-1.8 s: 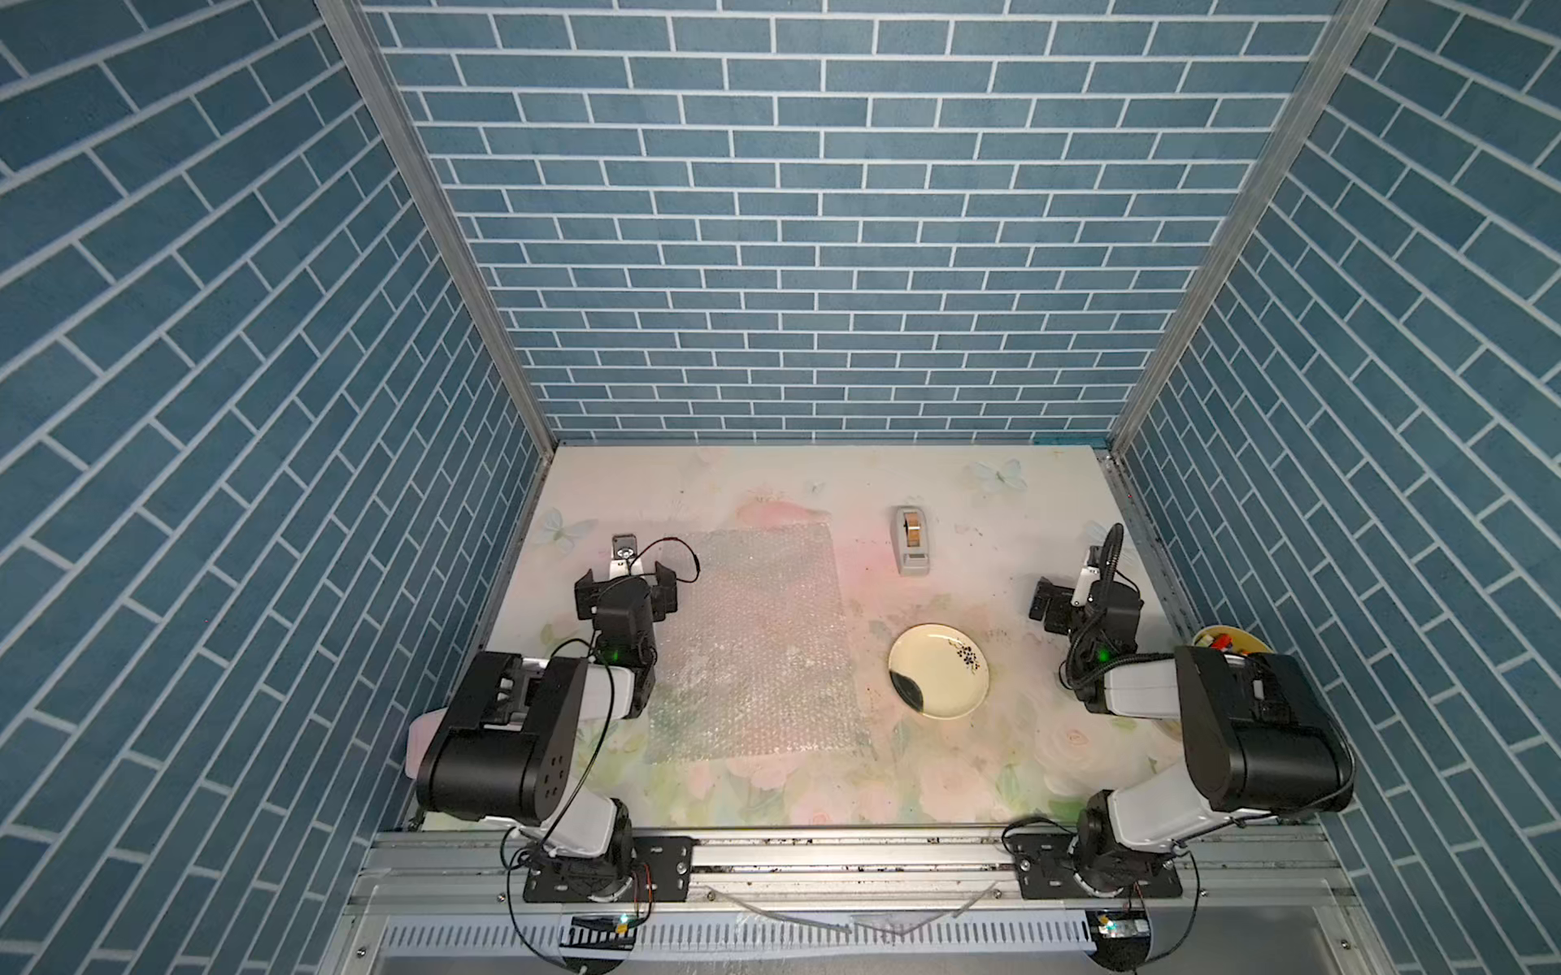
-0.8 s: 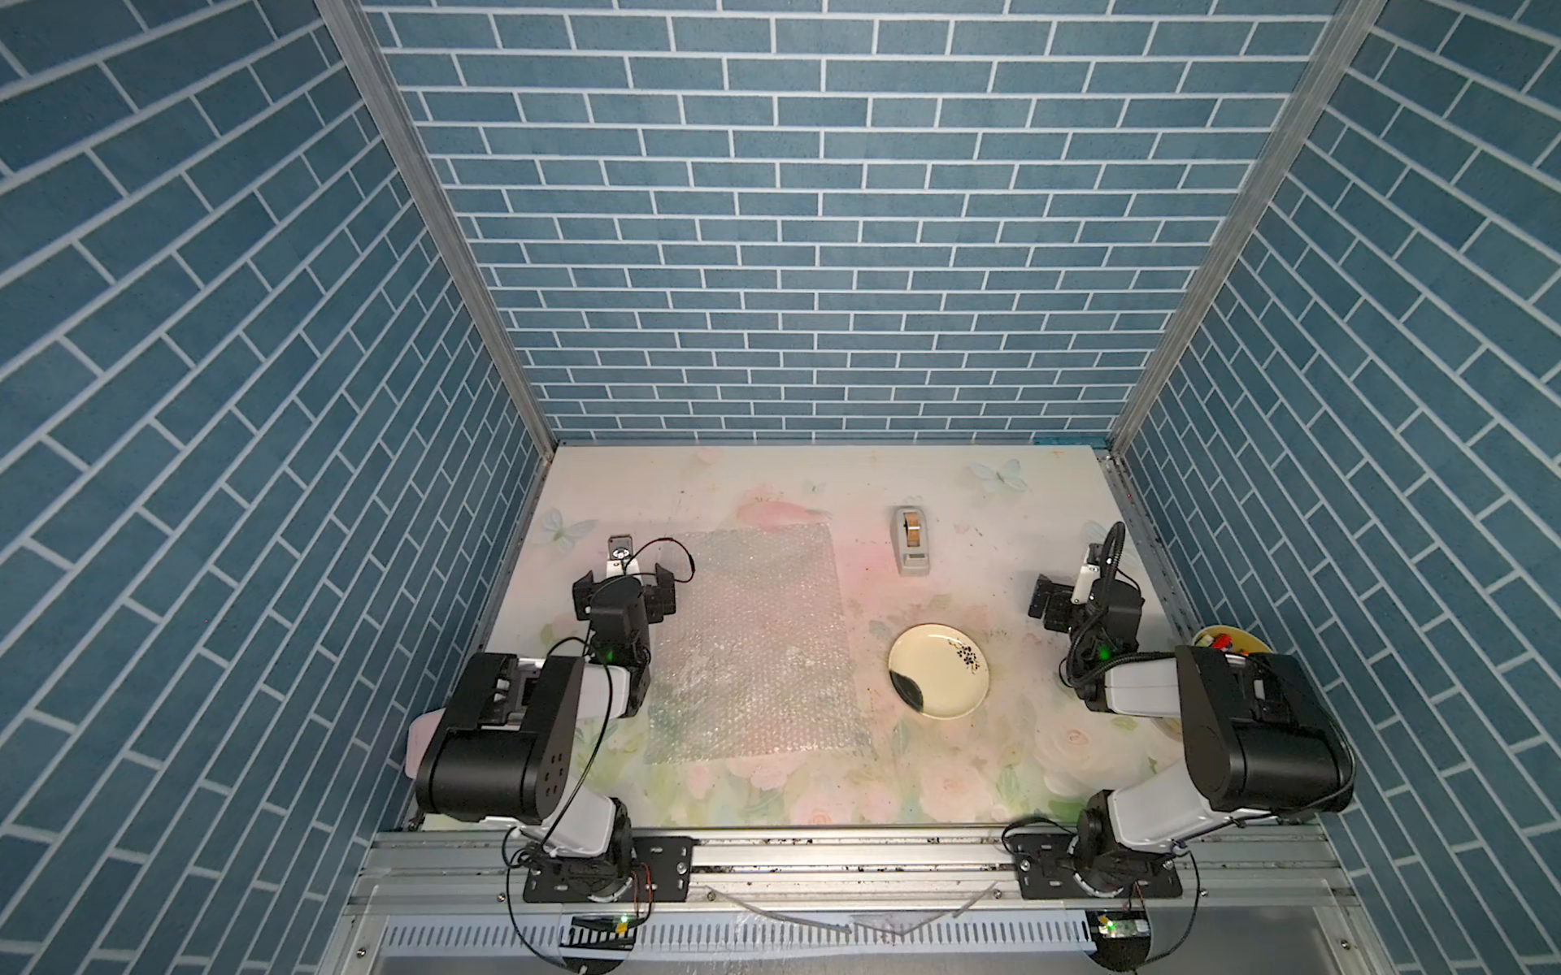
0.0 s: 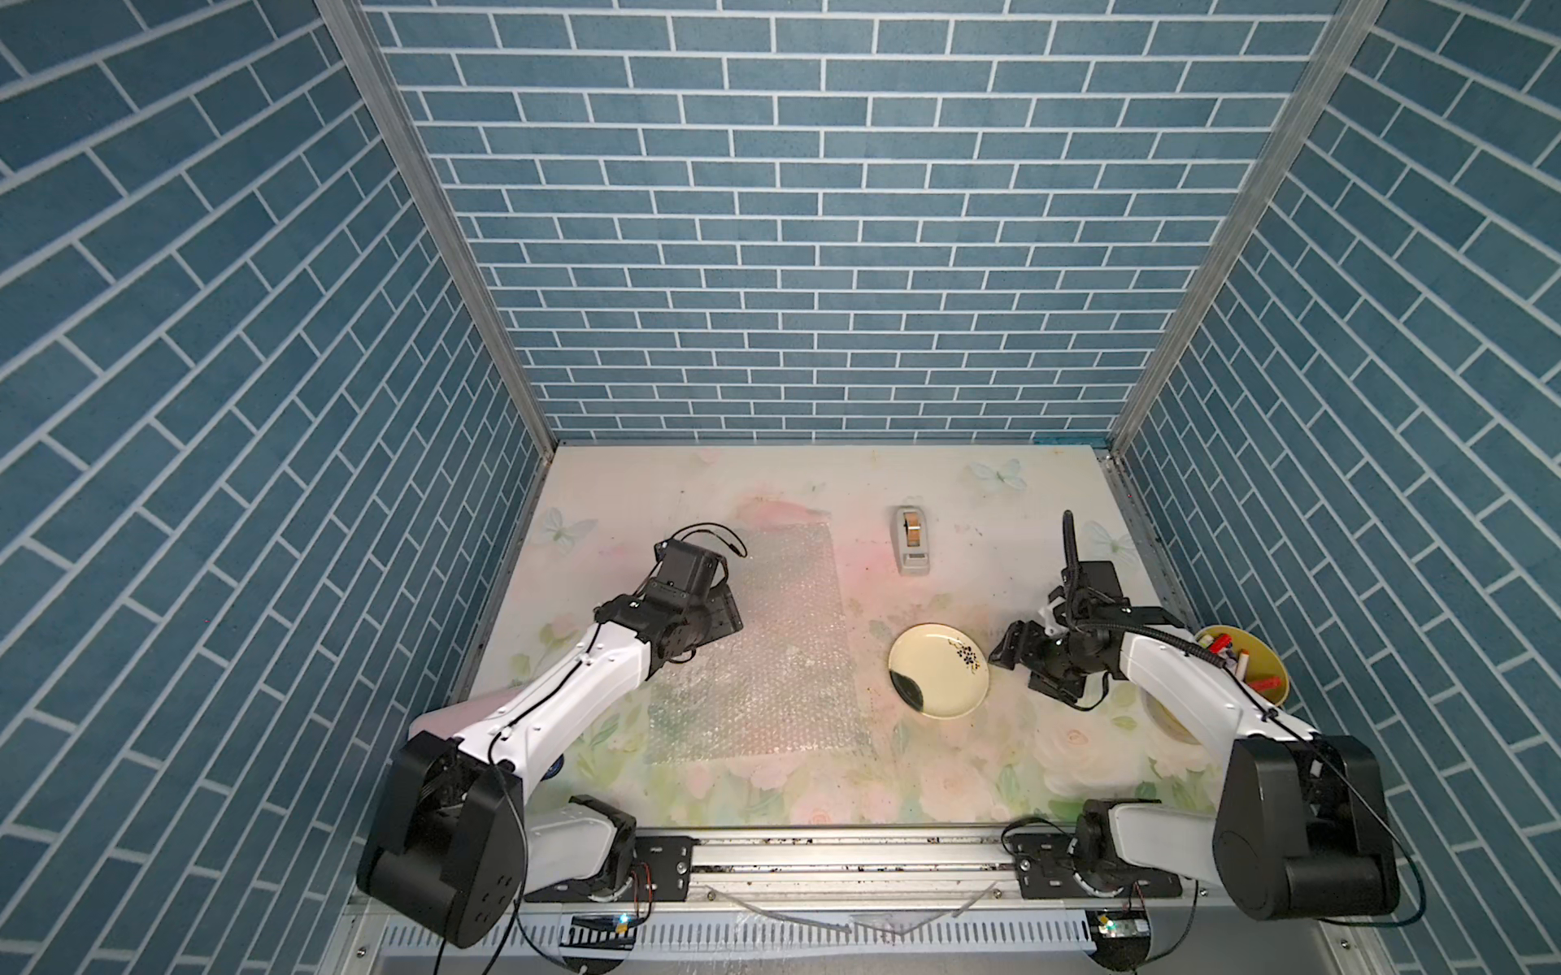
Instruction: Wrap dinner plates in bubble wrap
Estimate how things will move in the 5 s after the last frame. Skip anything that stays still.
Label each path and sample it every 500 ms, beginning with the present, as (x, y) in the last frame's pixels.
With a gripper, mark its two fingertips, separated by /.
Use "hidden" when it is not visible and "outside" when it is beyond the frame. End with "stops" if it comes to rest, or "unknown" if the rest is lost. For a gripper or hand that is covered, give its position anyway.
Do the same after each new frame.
cream dinner plate: (937, 670) (937, 670) (922, 653) (778, 597) (755, 622) stops
robot's left gripper: (691, 625)/(732, 608) (690, 648)/(726, 629) (681, 649)/(718, 630) (676, 625)/(707, 609) (693, 634)/(709, 625) (699, 649)/(713, 640) (710, 646)/(723, 637) (712, 643)/(725, 635) (712, 643)/(724, 635) (694, 640)/(702, 633) (712, 656)/(720, 649)
robot's right gripper: (992, 660)/(1028, 683) (977, 669)/(986, 677) (969, 665)/(970, 666) (826, 594)/(828, 594) (793, 613)/(794, 613) (782, 629)/(822, 635) (847, 718)/(882, 719) (841, 736)/(856, 738) (847, 705)/(848, 705) (774, 610)/(775, 610) (757, 621)/(757, 621)

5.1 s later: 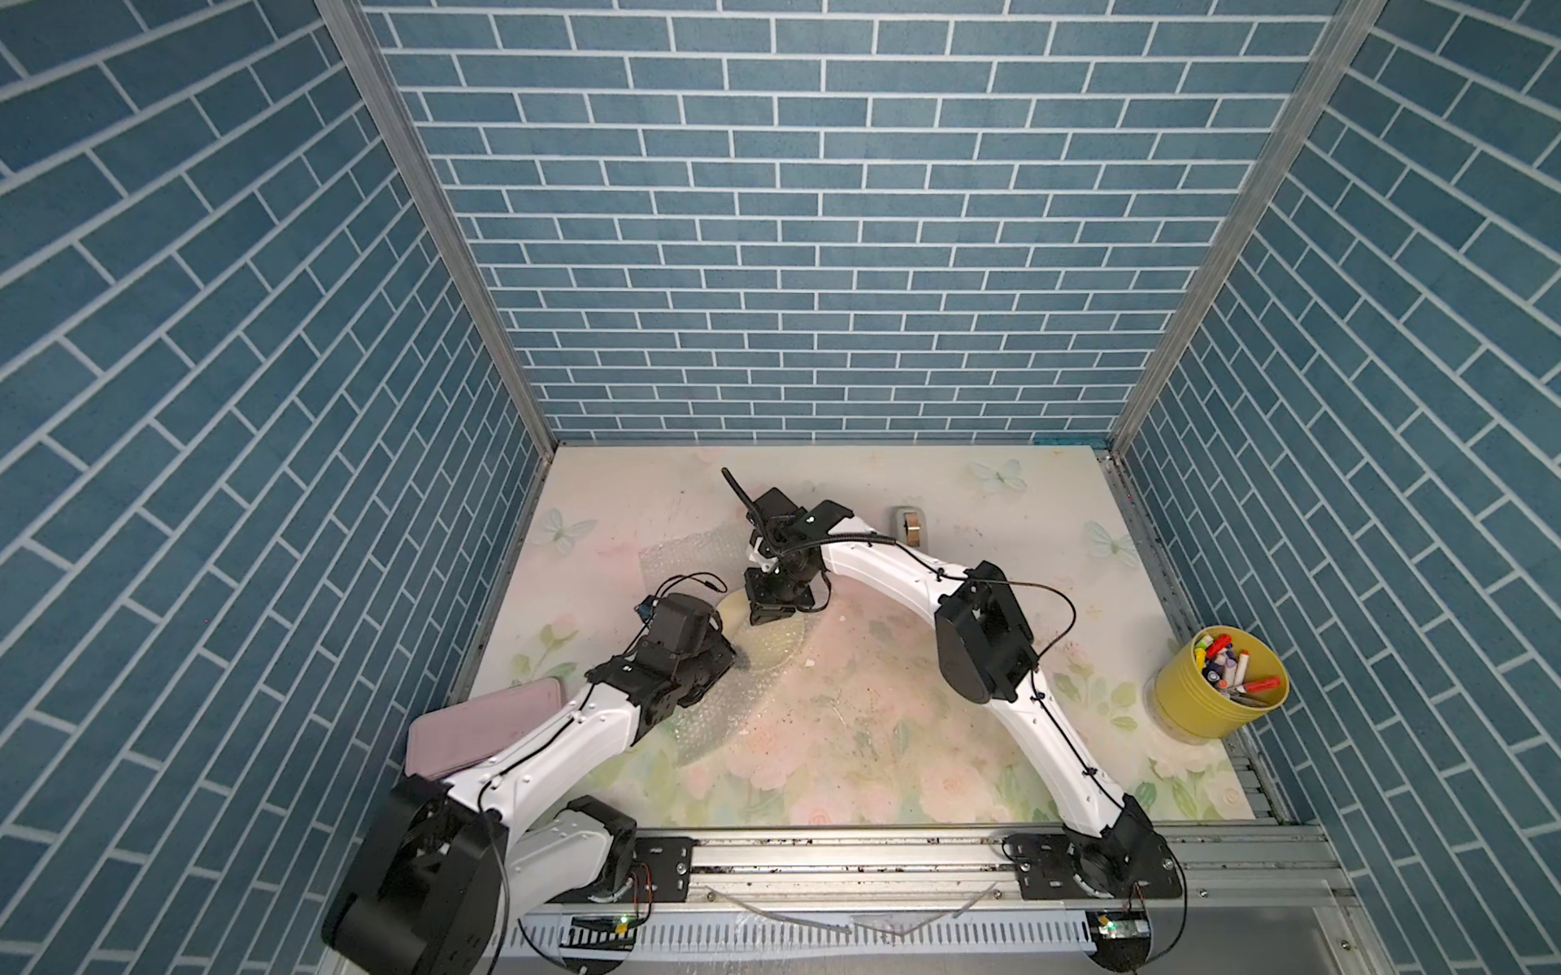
robot's left gripper: (721, 656)/(729, 648) (734, 654)/(741, 647) (730, 654)/(736, 646) (704, 635)/(726, 611) (637, 549)/(658, 535) (630, 567)/(655, 556) (651, 557)/(654, 556) (695, 551)/(695, 551) (748, 649)/(748, 649) (756, 643)/(756, 643) (769, 642)/(769, 642)
robot's right gripper: (752, 621)/(755, 621) (742, 610)/(770, 612) (761, 599)/(768, 599) (760, 617)/(766, 618) (761, 618)/(765, 618) (762, 617)/(764, 618) (763, 617)/(764, 617) (763, 615)/(764, 615) (760, 612)/(760, 613) (781, 565)/(793, 568) (767, 586)/(774, 588)

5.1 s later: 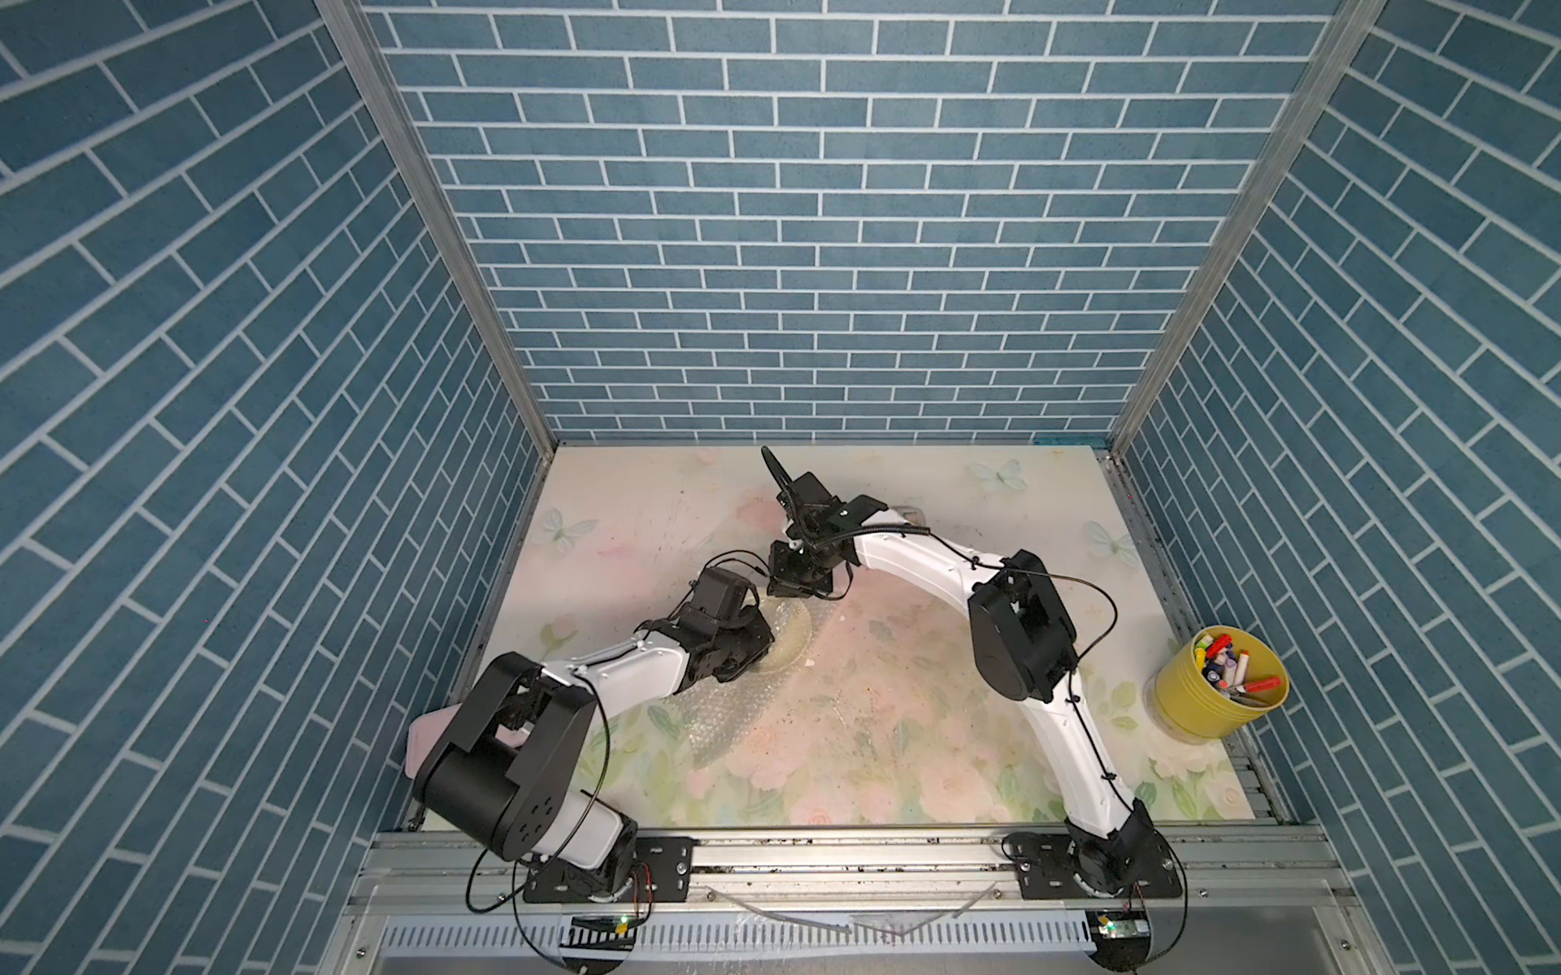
robot's left gripper: (769, 641)/(769, 641) (762, 643)/(779, 629) (763, 637)/(771, 629) (767, 644)/(776, 635) (771, 651)/(776, 646) (771, 650)/(775, 646) (770, 650)/(775, 646) (769, 648)/(773, 644) (772, 643)/(774, 640) (757, 643)/(763, 635) (738, 650)/(740, 648)
robot's right gripper: (767, 592)/(773, 593) (786, 629)/(788, 629) (787, 621)/(788, 622) (790, 655)/(791, 655) (800, 630)/(808, 632) (822, 528)/(848, 535) (837, 540)/(846, 542) (830, 541)/(830, 541) (780, 617)/(780, 617) (777, 626)/(777, 627) (772, 629)/(772, 629)

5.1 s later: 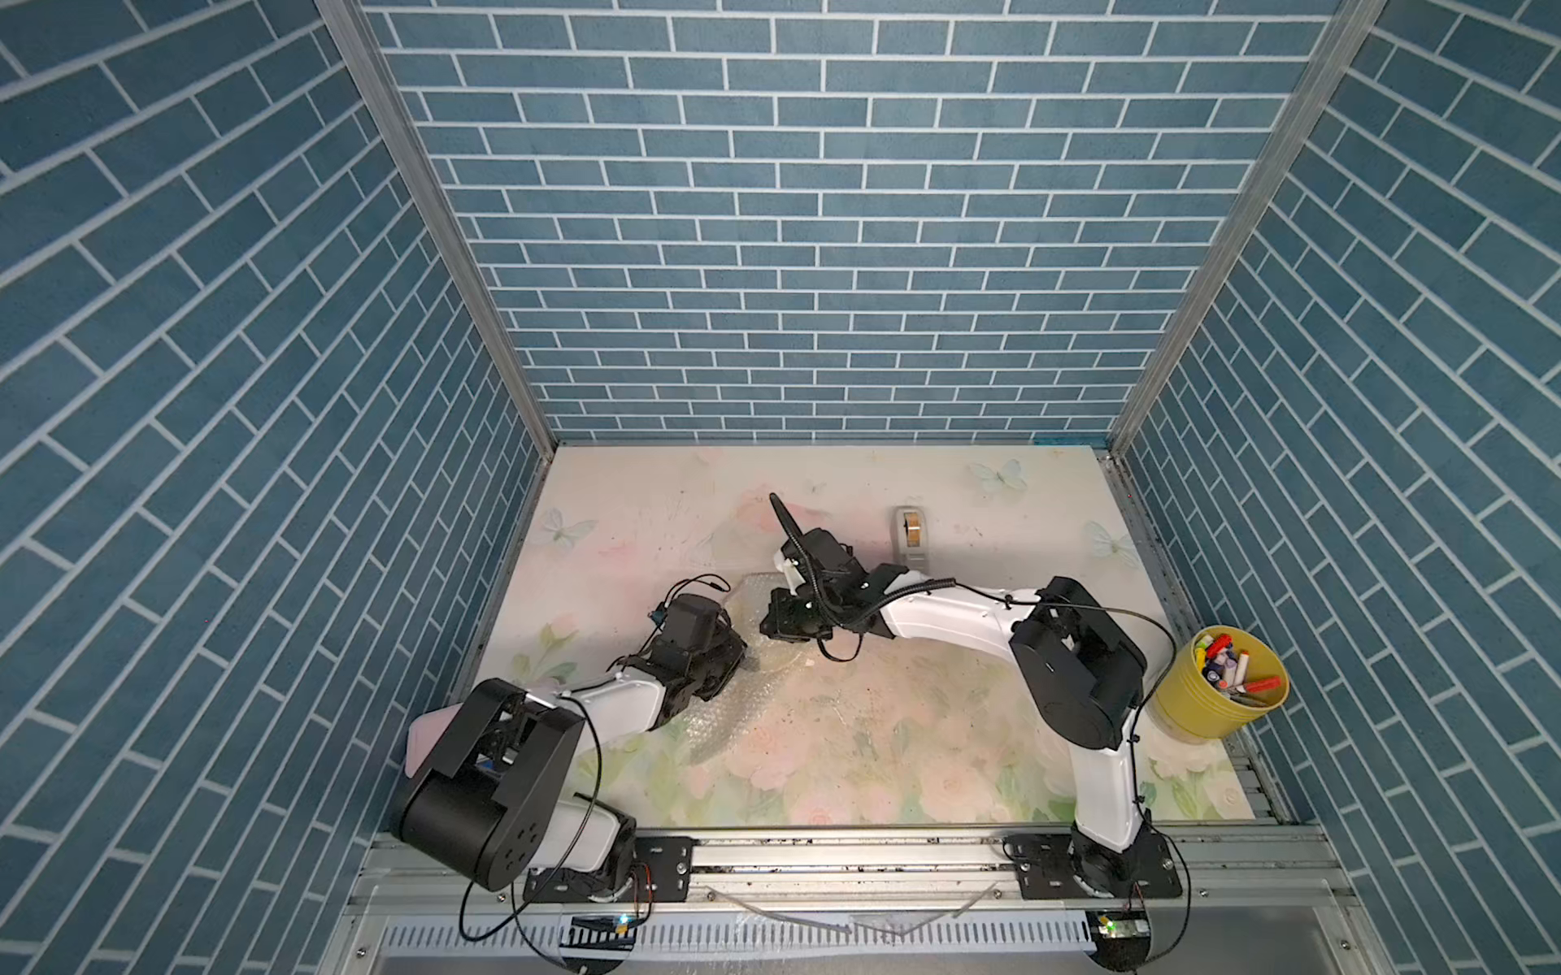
robot's left gripper: (741, 649)/(742, 647) (739, 648)/(745, 637) (756, 612)/(759, 605) (763, 628)/(763, 626) (761, 629)/(764, 625) (761, 630)/(768, 622) (767, 627)/(775, 618) (768, 624)/(777, 614) (772, 620)/(783, 611) stops
robot's right gripper: (761, 629)/(761, 630) (757, 649)/(758, 649) (757, 650)/(758, 650) (766, 642)/(790, 644) (780, 674)/(804, 679) (833, 637)/(834, 637) (783, 678)/(815, 683) (798, 661)/(802, 663) (820, 614)/(832, 618) (839, 669)/(869, 675) (852, 689)/(857, 691)

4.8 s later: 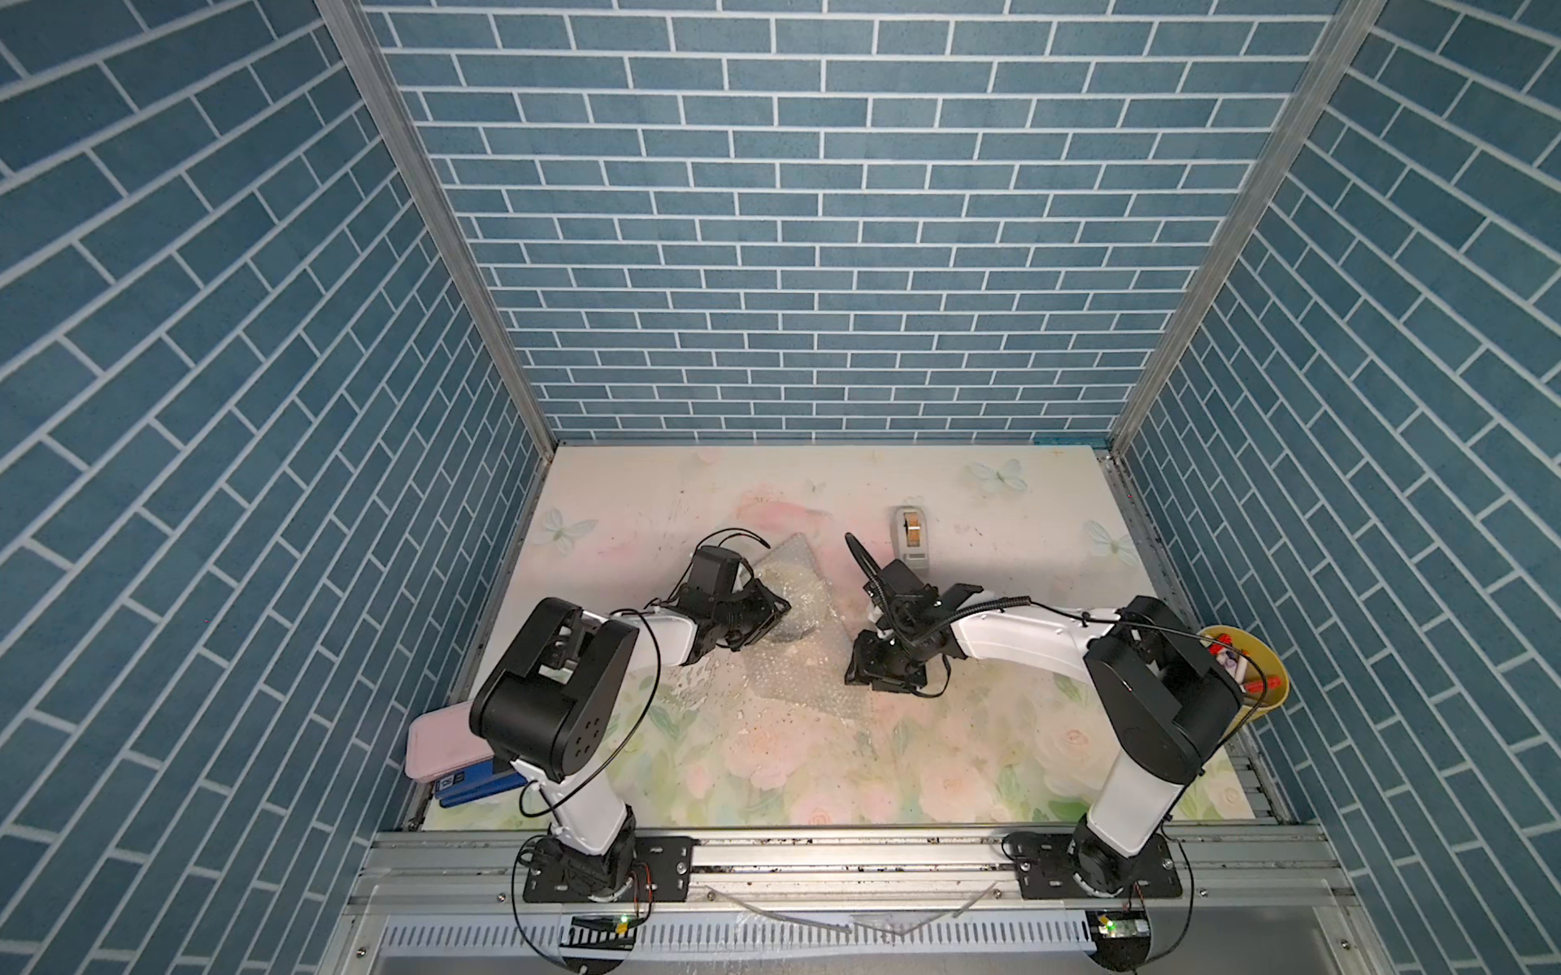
robot's left gripper: (780, 616)/(789, 607) (782, 615)/(790, 606) (785, 610)/(792, 603) (778, 613)/(790, 599) (835, 635)/(835, 635) (818, 591)/(818, 591) (774, 610)/(774, 610) (776, 604)/(776, 604) (772, 599)/(772, 599) (760, 611)/(772, 604) (756, 621)/(759, 619)
robot's right gripper: (847, 682)/(871, 687) (825, 627)/(825, 627) (790, 567)/(790, 567) (773, 574)/(790, 581) (772, 576)/(787, 583) (774, 577)/(787, 583) (772, 572)/(791, 581) (797, 562)/(827, 565) (815, 581)/(822, 580) (789, 624)/(791, 624) (784, 624)/(791, 626)

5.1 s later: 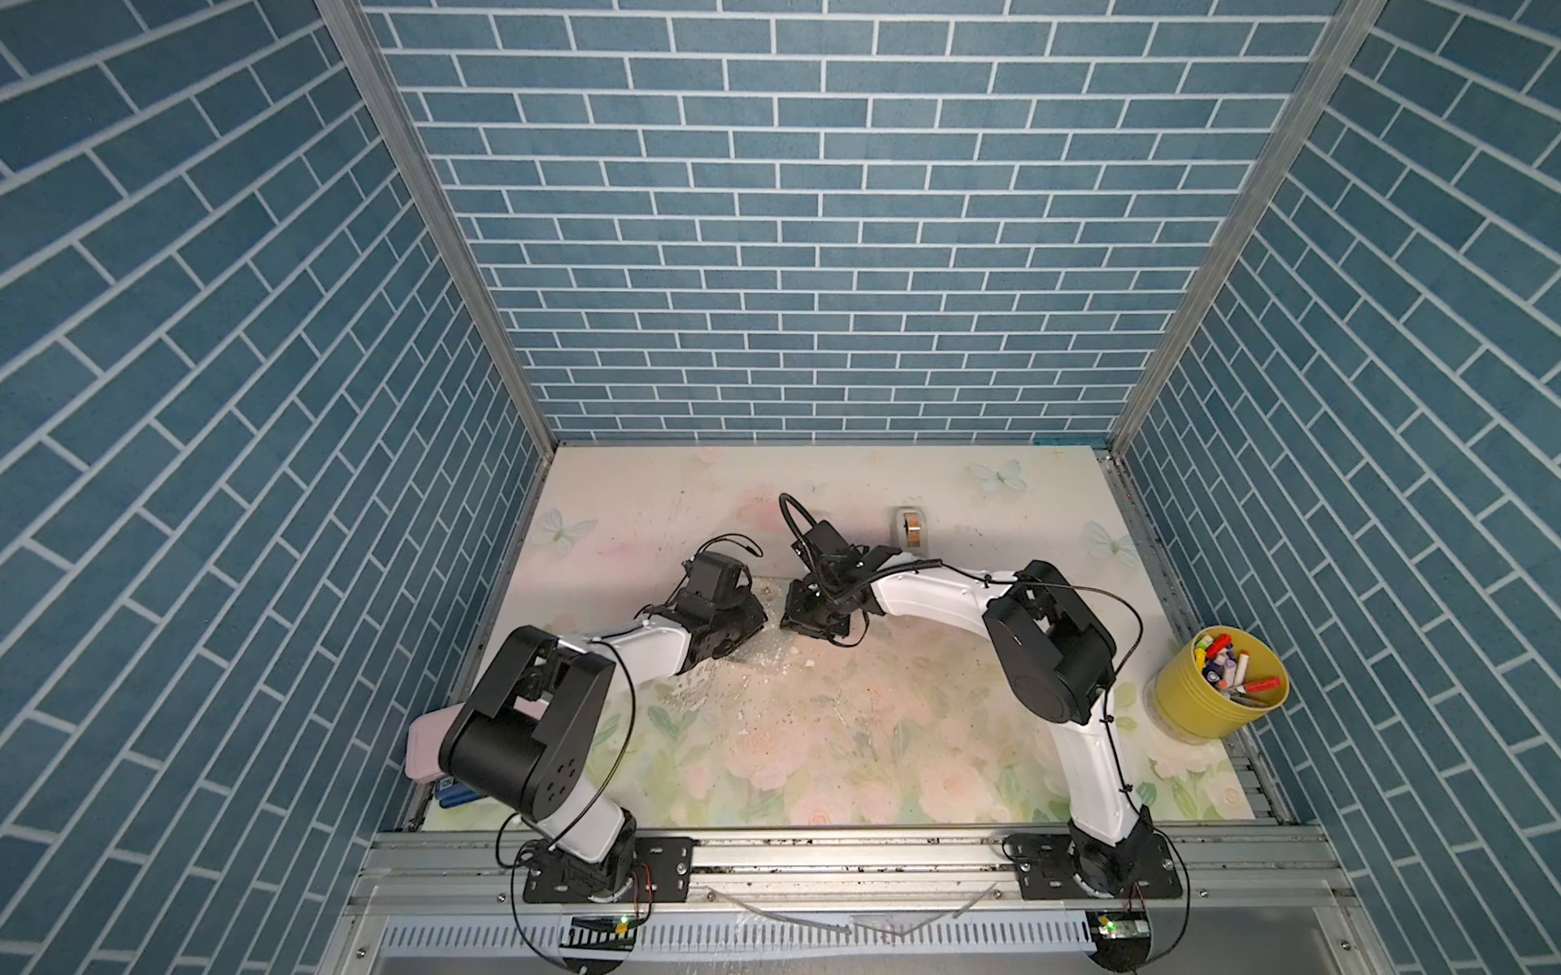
robot's right gripper: (784, 623)/(800, 628) (796, 549)/(820, 551) (796, 601)/(807, 602) (822, 588)/(848, 590) (923, 537)/(937, 546) (919, 549)/(931, 557) (917, 540)/(927, 547) (914, 544)/(922, 550) stops

